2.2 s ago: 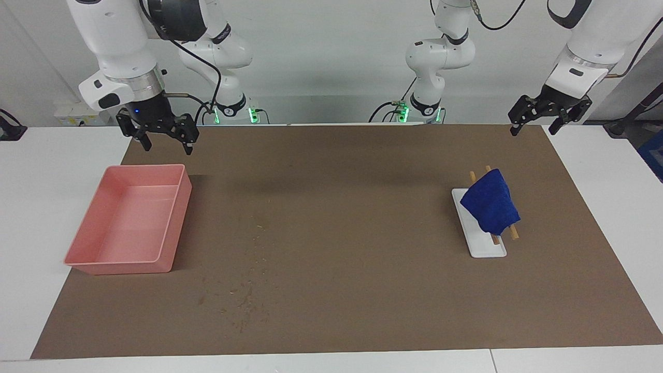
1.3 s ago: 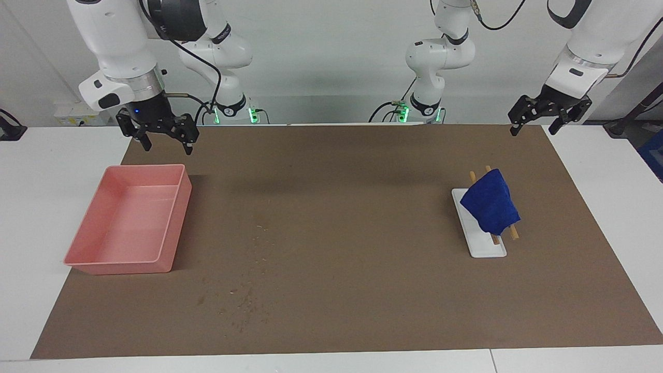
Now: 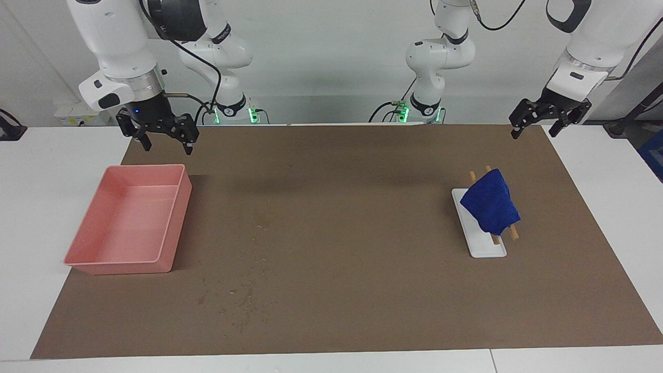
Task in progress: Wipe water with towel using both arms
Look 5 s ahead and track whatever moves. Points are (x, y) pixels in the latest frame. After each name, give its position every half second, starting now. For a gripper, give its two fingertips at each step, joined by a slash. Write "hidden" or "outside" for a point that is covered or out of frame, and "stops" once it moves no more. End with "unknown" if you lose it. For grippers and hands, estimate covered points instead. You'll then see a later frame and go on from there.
blue towel: (490, 202) (490, 202) (490, 202) (490, 202) (490, 202) (490, 202) (490, 202) (491, 200) (491, 193) (488, 183) (482, 176)
robot's left gripper: (517, 136)/(552, 133) (520, 159)/(548, 153) (505, 186)/(528, 179) (494, 191)/(516, 183) (492, 190)/(505, 185) (493, 189)/(500, 187) (493, 189)/(500, 186) (497, 185)/(501, 183) (497, 178)/(502, 176) (489, 166)/(493, 164) (481, 157)/(484, 154)

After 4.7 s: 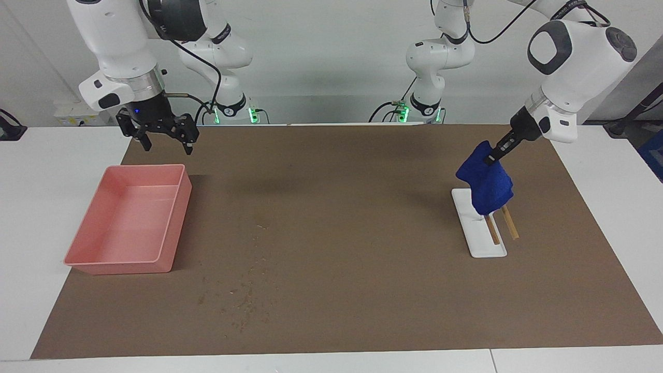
blue towel: (486, 179) (481, 175) (480, 173) (479, 173) (466, 170) (437, 167) (406, 163) (381, 160) (369, 158) (365, 157) (353, 160)
robot's left gripper: (488, 163)/(491, 160) (480, 157)/(482, 153) (483, 157)/(485, 154) (484, 157)/(485, 153) (472, 157)/(472, 152) (437, 153)/(437, 148) (411, 152)/(409, 146) (382, 148)/(380, 142) (367, 142)/(365, 137) stops
robot's right gripper: (150, 148)/(188, 152) (150, 148)/(188, 152) (150, 148)/(188, 152) (150, 148)/(188, 152) (150, 148)/(188, 152) (166, 147)/(200, 152) (231, 139)/(246, 153) (309, 138)/(316, 158) (340, 140)/(348, 162) (351, 144)/(356, 155) (347, 153)/(348, 155)

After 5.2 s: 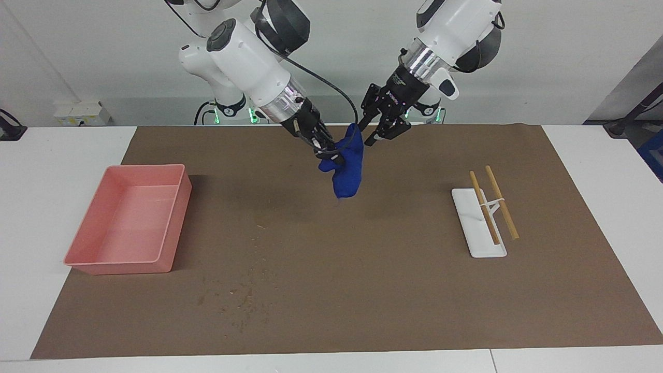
blue towel: (345, 163) (317, 211) (267, 268) (238, 298) (249, 289) (259, 263) (263, 232) (266, 203) (266, 188) (264, 176) (256, 187)
robot's left gripper: (367, 144)/(359, 133) (389, 152)/(371, 128) (441, 158)/(433, 135) (492, 153)/(496, 134) (499, 138)/(520, 124) (507, 138)/(531, 128) (514, 137)/(545, 133) (505, 142)/(538, 140) (503, 147)/(537, 145) (498, 148)/(531, 146) (506, 148)/(540, 146)
robot's right gripper: (340, 159)/(341, 161) (311, 196)/(311, 198) (255, 261)/(256, 262) (229, 293)/(230, 295) (246, 281)/(247, 282) (258, 249)/(259, 250) (258, 221)/(260, 221) (261, 191)/(263, 192) (263, 176)/(265, 177) (257, 168)/(259, 168) (248, 181)/(250, 182)

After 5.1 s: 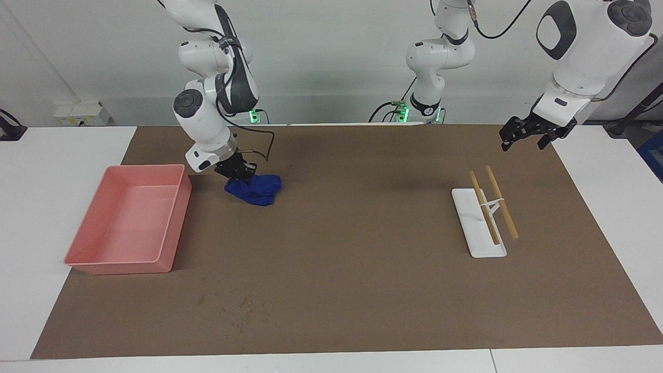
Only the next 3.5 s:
blue towel: (255, 189) (210, 184) (156, 198) (145, 211) (148, 209) stops
robot's right gripper: (246, 183)/(248, 183) (197, 173)/(200, 173) (140, 187)/(142, 187) (137, 204)/(139, 205) (140, 202)/(154, 204) (115, 176)/(150, 177) (147, 156)/(185, 158) (141, 135)/(179, 138)

